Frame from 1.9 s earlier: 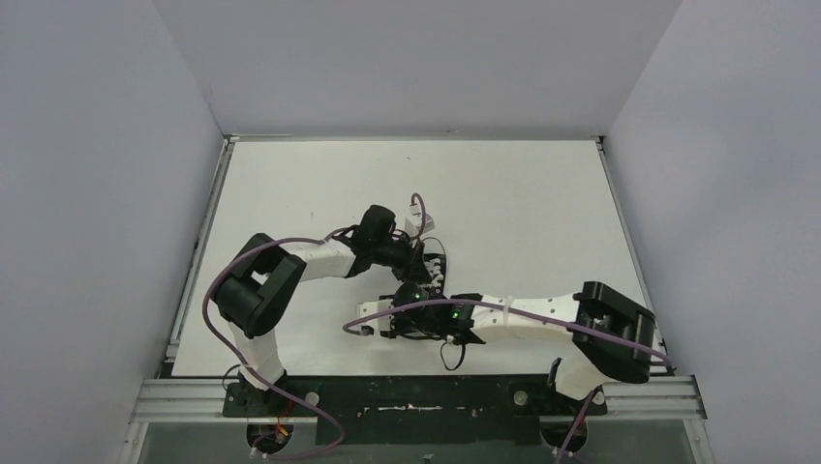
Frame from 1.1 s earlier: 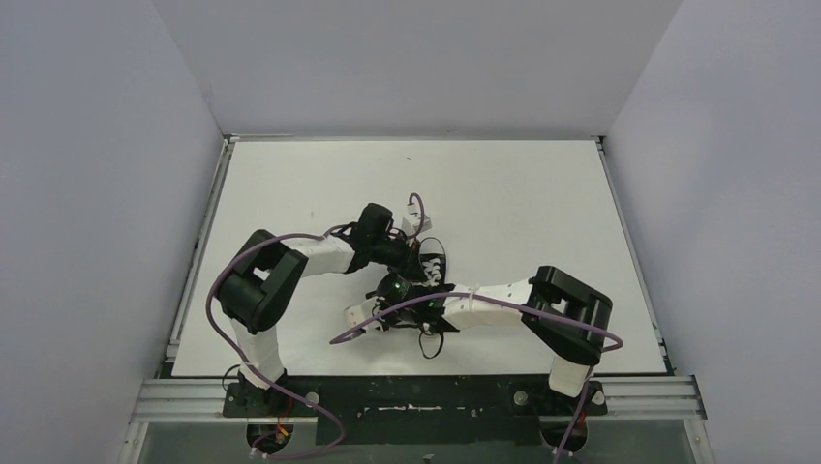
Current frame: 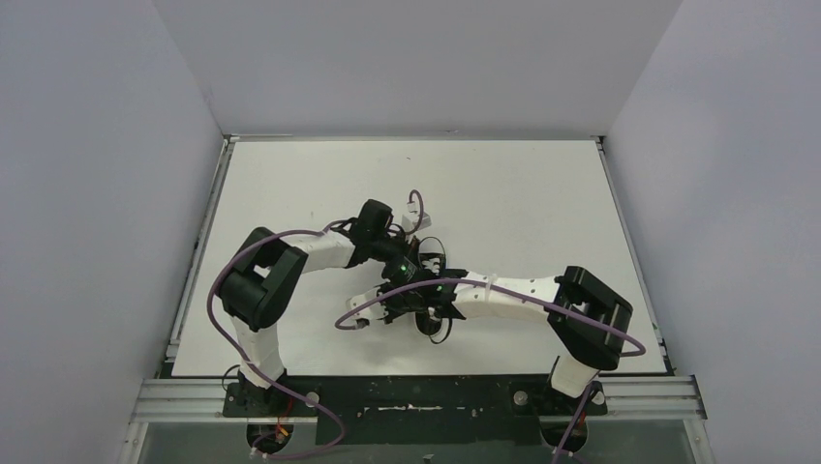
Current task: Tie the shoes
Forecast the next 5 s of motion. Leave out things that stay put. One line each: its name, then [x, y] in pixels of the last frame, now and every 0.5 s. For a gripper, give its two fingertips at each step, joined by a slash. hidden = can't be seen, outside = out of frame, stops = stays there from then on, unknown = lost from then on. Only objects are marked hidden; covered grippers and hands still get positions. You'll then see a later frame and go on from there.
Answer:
robot's right gripper: [388, 296]/[387, 291] [388, 300]/[382, 286] [382, 290]/[376, 277] [381, 289]/[380, 287] [387, 303]/[386, 299] [427, 299]/[429, 297] [479, 315]/[482, 315] [443, 299]/[455, 288] [429, 306]/[434, 294] [440, 294]/[442, 292] [441, 293]/[444, 292]

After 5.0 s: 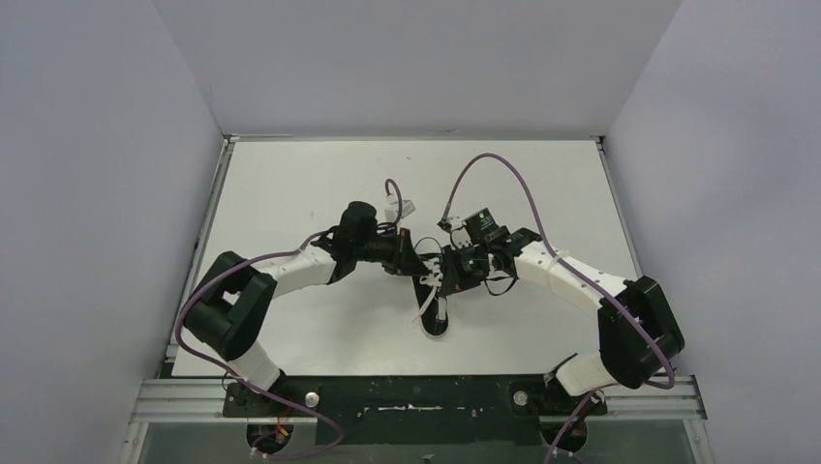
robot's left gripper: [429, 271]/[429, 272] [434, 282]/[434, 282] [428, 292]/[429, 292] [423, 301]/[423, 301] [422, 300]/[423, 300] [422, 300]/[423, 300] [421, 302]/[422, 302] [413, 298]/[416, 298] [422, 273]/[432, 273] [434, 279]/[438, 279] [433, 281]/[436, 280]

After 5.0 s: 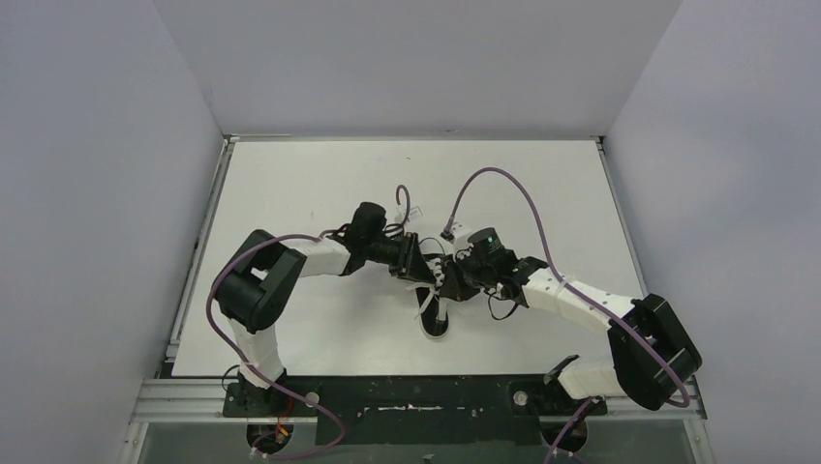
robot's right gripper: [441, 292]/[443, 291] [437, 286]/[439, 284] [442, 283]/[448, 280] [433, 277]/[439, 274] [432, 279]/[437, 276] [434, 279]/[436, 278] [430, 279]/[431, 278] [426, 280]/[430, 278] [446, 272]/[453, 272] [442, 276]/[445, 276] [439, 277]/[442, 277]

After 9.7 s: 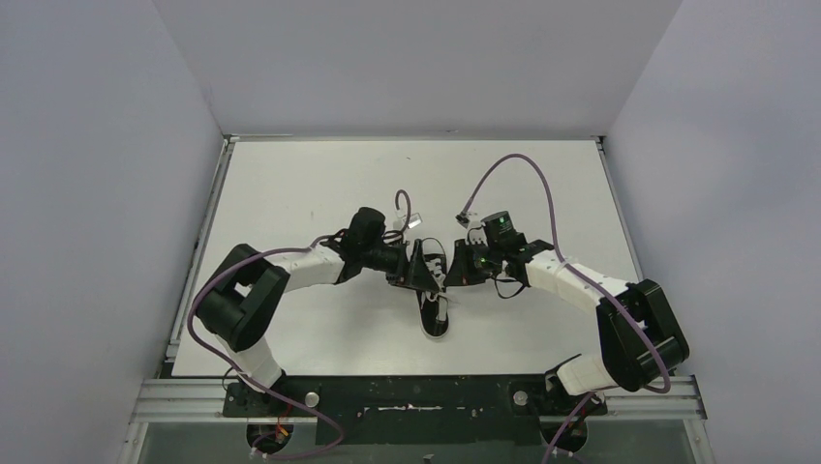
robot's left gripper: [427, 289]/[439, 289] [424, 299]/[425, 299] [413, 309]/[413, 309] [407, 309]/[407, 309] [398, 305]/[404, 306] [401, 290]/[414, 293] [428, 297]/[440, 299] [423, 295]/[435, 298] [430, 297]/[432, 297] [415, 308]/[416, 309] [409, 315]/[410, 315]
robot's right gripper: [444, 283]/[446, 283] [448, 282]/[451, 282] [460, 275]/[462, 275] [462, 273]/[464, 273] [463, 274]/[465, 275] [460, 271]/[479, 272] [459, 270]/[479, 272] [465, 264]/[486, 267] [462, 263]/[482, 266] [443, 266]/[456, 270] [438, 267]/[447, 260]

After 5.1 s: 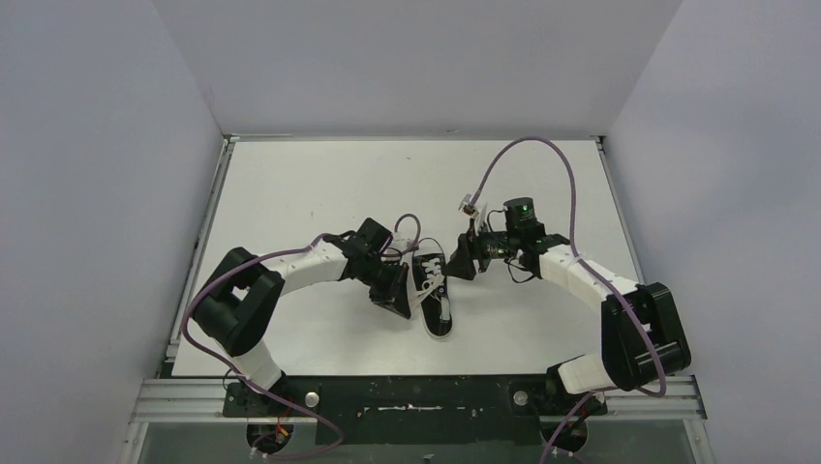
robot's left gripper: [409, 316]/[410, 316] [413, 317]/[413, 317] [414, 316]/[415, 316] [413, 316]/[414, 316] [401, 309]/[412, 308] [405, 301]/[421, 297] [413, 302]/[415, 301] [408, 307]/[408, 307] [406, 309]/[408, 308] [372, 275]/[396, 277] [310, 229]/[341, 238]
robot's right gripper: [441, 271]/[449, 258] [438, 291]/[439, 270] [438, 292]/[438, 272] [437, 290]/[437, 277] [439, 283]/[439, 280] [440, 285]/[440, 279] [440, 282]/[440, 279] [456, 283]/[457, 280] [458, 286]/[460, 282] [441, 268]/[472, 255] [481, 234]/[527, 228]

